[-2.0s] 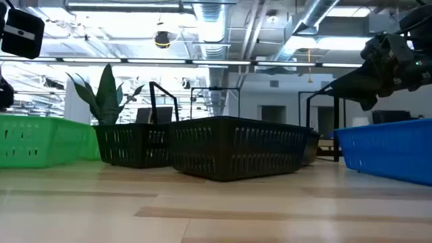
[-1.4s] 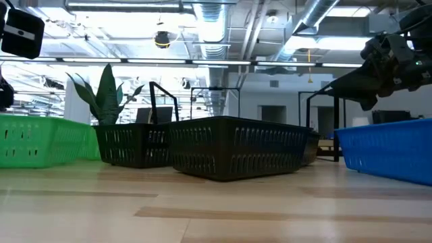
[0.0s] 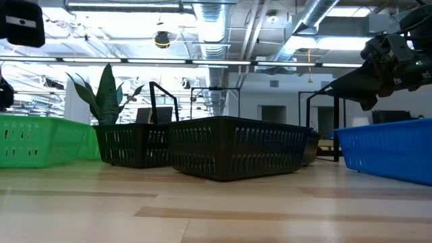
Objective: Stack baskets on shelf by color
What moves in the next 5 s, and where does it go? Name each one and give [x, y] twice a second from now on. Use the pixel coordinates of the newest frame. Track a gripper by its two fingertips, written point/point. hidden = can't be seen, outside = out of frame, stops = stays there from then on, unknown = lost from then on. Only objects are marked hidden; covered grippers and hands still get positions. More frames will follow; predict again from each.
robot's left gripper: outside outside outside outside outside outside [92, 24]/[90, 9] [90, 12]/outside outside outside outside
robot's right gripper: [330, 88]/[328, 97] [330, 88]/[328, 96] [328, 82]/[326, 91] [325, 59]/[324, 70] [332, 69]/[335, 77] [329, 76]/[332, 85] [320, 77]/[324, 85] [313, 89]/[319, 96] [284, 85]/[288, 91] [208, 64]/[214, 71] [176, 119]/[185, 117]

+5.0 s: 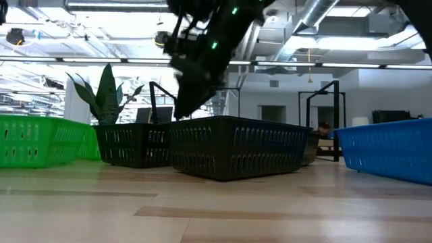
black plastic basket: [146, 145] [155, 145] [162, 145] [184, 119] [204, 111] [209, 116] [205, 121] [203, 126] [200, 126] stops
robot's right gripper: [176, 119]/[185, 117] [188, 145]/[196, 140] [189, 139]/[190, 139] [200, 81]/[201, 81] [214, 97]/[214, 97] [215, 107]/[216, 108] [212, 108]/[213, 108] [223, 103]/[229, 101] [240, 123]/[245, 121] [214, 110]/[220, 109] [229, 135]/[235, 133]

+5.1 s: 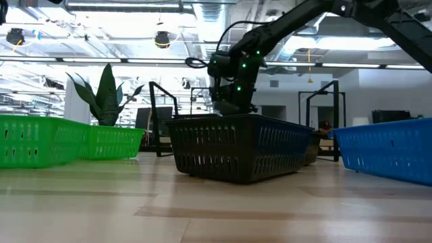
black plastic basket: [197, 126] [190, 126] [186, 126] [186, 126] [186, 126] [187, 126] [188, 127] [188, 127] hidden hidden hidden
black plastic basket: [283, 146] [283, 146] [283, 146] [283, 146] [283, 146] [283, 143] [281, 136] [273, 127] [240, 105] [207, 83] [194, 83]
robot's right gripper: [227, 139]/[234, 138] [217, 130]/[224, 128] [221, 123]/[228, 118] [269, 93]/[272, 93] [324, 110]/[306, 107] [320, 145]/[299, 138] [303, 143]/[301, 143] [294, 111]/[294, 111] [219, 58]/[219, 58] [198, 57]/[198, 57] [190, 75]/[190, 75]

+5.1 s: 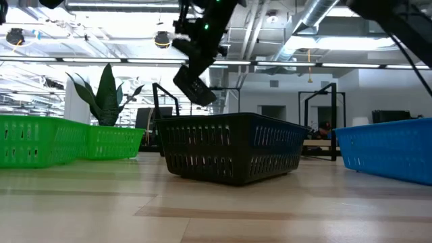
black plastic basket: [194, 86] [196, 99] [195, 104] [193, 118] [192, 125] stops
black plastic basket: [232, 148] [232, 148] [232, 148] [232, 148] [232, 148] [232, 148] [232, 148] [233, 148] [230, 147] [218, 63] [208, 60]
robot's right gripper: [190, 81]/[191, 80] [191, 95]/[191, 95] [189, 98]/[192, 97] [188, 98]/[194, 96] [244, 58]/[246, 60] [214, 18]/[225, 32] [182, 89]/[202, 97] [188, 130]/[209, 132] [213, 142]/[214, 142] [208, 29]/[208, 29] [195, 65]/[195, 65]

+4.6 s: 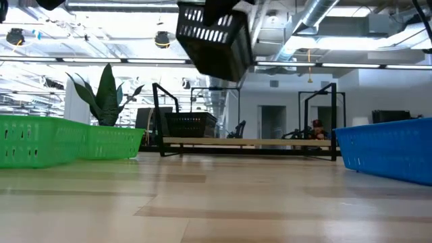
black plastic basket: [215, 42] [206, 64] [198, 84] [197, 92] [196, 100] [193, 112] [192, 120] stops
green plastic basket: [108, 142] [108, 142] [108, 142] [108, 142] [108, 142] [108, 142] [108, 142] [108, 142] [108, 142] [110, 142] [115, 137]
robot's right gripper: [205, 27]/[205, 27] [196, 73]/[196, 73] [190, 83]/[190, 83] [189, 91]/[189, 91] [190, 96]/[191, 96] [189, 103]/[191, 103] [179, 81]/[184, 81] [135, 85]/[135, 82] [120, 127]/[120, 119] [125, 135]/[125, 129] [130, 136]/[130, 135]

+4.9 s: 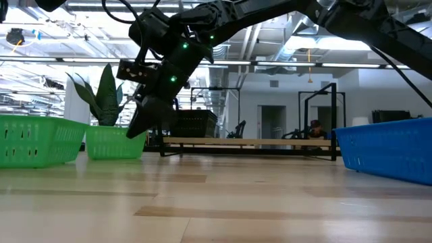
green plastic basket: [115, 142] [113, 113] [148, 76] [218, 71] [243, 103] [239, 121] [241, 126] stops
robot's right gripper: [129, 135]/[129, 134] [124, 117]/[124, 116] [147, 56]/[147, 56] [235, 63]/[235, 63] [250, 101]/[250, 100] [246, 118]/[246, 117] [247, 121]/[248, 120] [243, 105]/[244, 103] [191, 44]/[189, 43] [126, 82]/[124, 73] [88, 111]/[81, 98]

